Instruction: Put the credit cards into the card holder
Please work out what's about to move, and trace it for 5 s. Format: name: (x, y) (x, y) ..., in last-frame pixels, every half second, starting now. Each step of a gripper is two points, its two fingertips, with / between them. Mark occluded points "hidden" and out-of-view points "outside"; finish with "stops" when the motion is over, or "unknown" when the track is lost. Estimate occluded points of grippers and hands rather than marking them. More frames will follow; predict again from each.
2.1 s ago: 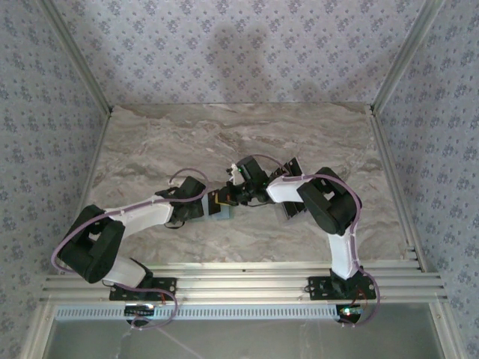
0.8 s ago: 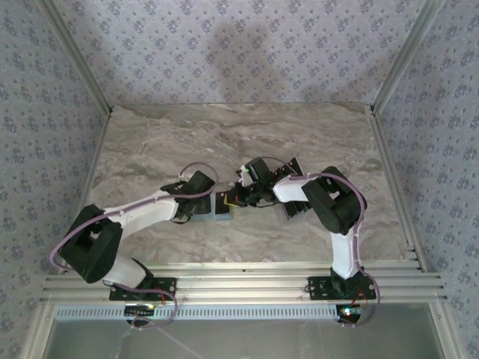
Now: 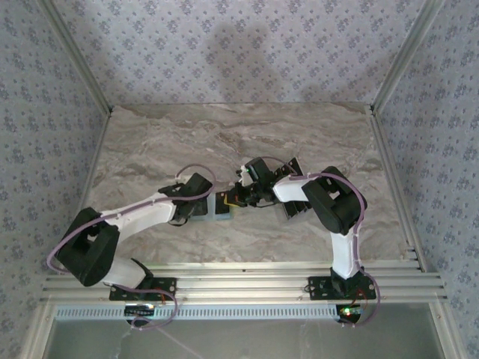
black credit card: (222, 203) (222, 203) (223, 200) (219, 202) (217, 202) (215, 202) (213, 203) stops
robot's left gripper: (177, 206)/(198, 204) (169, 214)/(190, 211) stops
robot's right gripper: (227, 202)/(227, 202) (227, 202)/(227, 202) (226, 200)/(226, 200) (221, 202)/(221, 202) (219, 201)/(219, 201) (217, 201)/(217, 201) (215, 202)/(215, 202) (216, 204)/(217, 204) stops

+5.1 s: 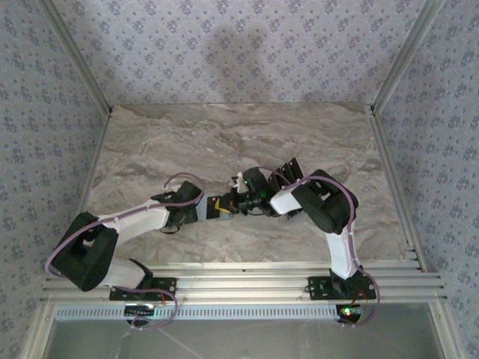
robot's right gripper: (217, 207)/(217, 207) (215, 206)/(215, 207) (213, 206)/(214, 206) (214, 207)/(214, 207) (212, 206)/(212, 206) (207, 202)/(212, 206) (214, 203)/(223, 207) (220, 204)/(225, 206) (220, 204)/(222, 205) (216, 207)/(220, 208) (218, 203)/(226, 203)

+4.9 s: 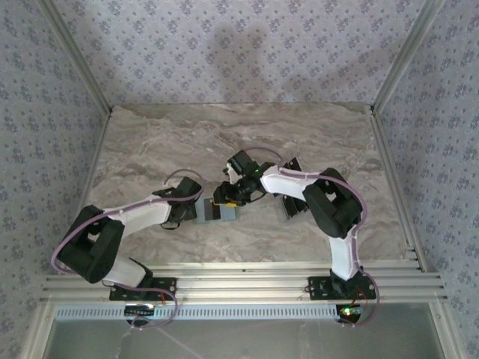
robot's left gripper: (168, 215)/(187, 211) (168, 215)/(187, 211) (168, 215)/(187, 211) (168, 215)/(188, 211) (168, 214)/(188, 211) (169, 214)/(188, 210) (171, 213)/(190, 209) (171, 213)/(191, 209) (172, 213)/(191, 209) (172, 207)/(193, 203) (175, 207)/(198, 202)
robot's right gripper: (216, 203)/(226, 205) (220, 204)/(222, 204) (218, 208)/(220, 208) (213, 210)/(214, 210) (214, 209)/(219, 209) (221, 206)/(226, 206) (219, 204)/(220, 204) (218, 205)/(218, 205) (215, 206)/(215, 206) (215, 196)/(227, 194) (221, 203)/(233, 200)

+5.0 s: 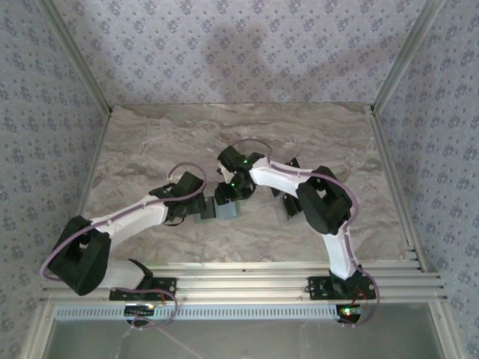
light blue-green card holder: (217, 207) (217, 207) (217, 207) (217, 207) (217, 207) (217, 207) (214, 208) (209, 210) (206, 210) stops
black credit card: (207, 208) (207, 208) hidden hidden hidden hidden hidden (199, 210) (196, 211) stops
robot's left gripper: (175, 207)/(198, 202) (181, 209)/(204, 204) (192, 213)/(215, 210) (194, 211)/(217, 209) (192, 213)/(215, 211) (192, 214)/(214, 211) (188, 209)/(211, 206) (170, 209)/(194, 202) (161, 212)/(185, 204) (156, 214)/(179, 205) (150, 219)/(173, 209)
robot's right gripper: (221, 203)/(233, 200) (216, 202)/(228, 201) (213, 201)/(224, 202) (213, 201)/(224, 202) (220, 199)/(232, 201) (219, 202)/(230, 204) (215, 200)/(226, 202) (199, 205)/(211, 206) (190, 208)/(207, 208) (184, 210)/(204, 210) (178, 214)/(199, 213)

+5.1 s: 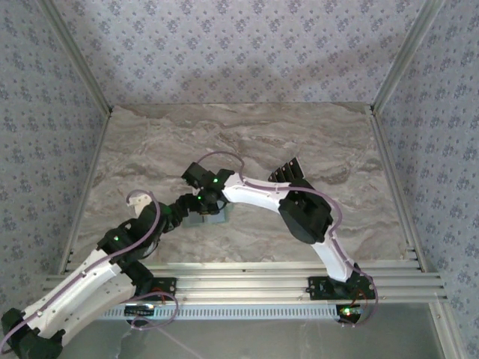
black credit card: hidden hidden (275, 187) (275, 187) (275, 187) (275, 187) (273, 185) (267, 181) (245, 192) (223, 203) (214, 209)
robot's left gripper: (150, 219)/(173, 209) (160, 220)/(183, 212) (168, 200)/(193, 193) (167, 201)/(191, 193) (171, 200)/(194, 193) (171, 199)/(194, 192) (171, 199)/(194, 192) (171, 199)/(194, 193) (164, 213)/(188, 207) stops
robot's right gripper: (180, 215)/(201, 214) (215, 194)/(235, 191) (273, 182)/(281, 180) (274, 178)/(280, 175) (275, 181)/(280, 179) (275, 184)/(278, 183) (273, 184)/(273, 184) (268, 172)/(268, 172) (225, 194)/(225, 194) (213, 205)/(213, 205) (215, 207)/(215, 207)

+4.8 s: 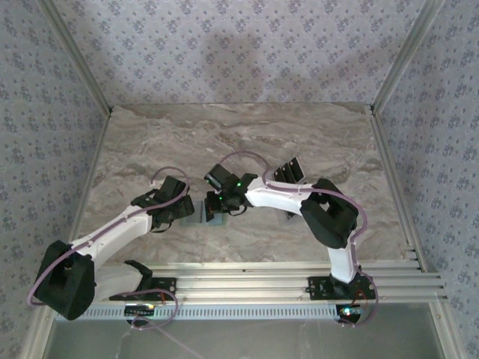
light blue-green card holder: (203, 212) (210, 211) (220, 207) (226, 204) (227, 204) (226, 204) (225, 204) (224, 204) stops
black credit card: (193, 212) (201, 211) (210, 208) (217, 206) (217, 206) (217, 206) (216, 206) (215, 206) (214, 206) stops
black credit card: (210, 210) (220, 207) (228, 201) (231, 196) (233, 196) (234, 196) (234, 197) (234, 197) (231, 197) (228, 196) (225, 194)
robot's left gripper: (161, 213)/(185, 205) (162, 213)/(187, 206) (167, 213)/(191, 207) (172, 207)/(197, 202) (185, 206)/(210, 203) (187, 208)/(212, 206) (183, 213)/(207, 211) (179, 211)/(203, 208) (186, 209)/(209, 208) (183, 212)/(207, 210) (183, 213)/(206, 211)
robot's right gripper: (213, 208)/(213, 208) (224, 208)/(225, 208) (238, 198)/(238, 198) (234, 197)/(234, 197) (236, 196)/(236, 196) (238, 197)/(238, 197) (238, 198)/(239, 198) (237, 196)/(238, 196) (237, 197)/(238, 197) (238, 195)/(238, 195) (230, 194)/(231, 194)

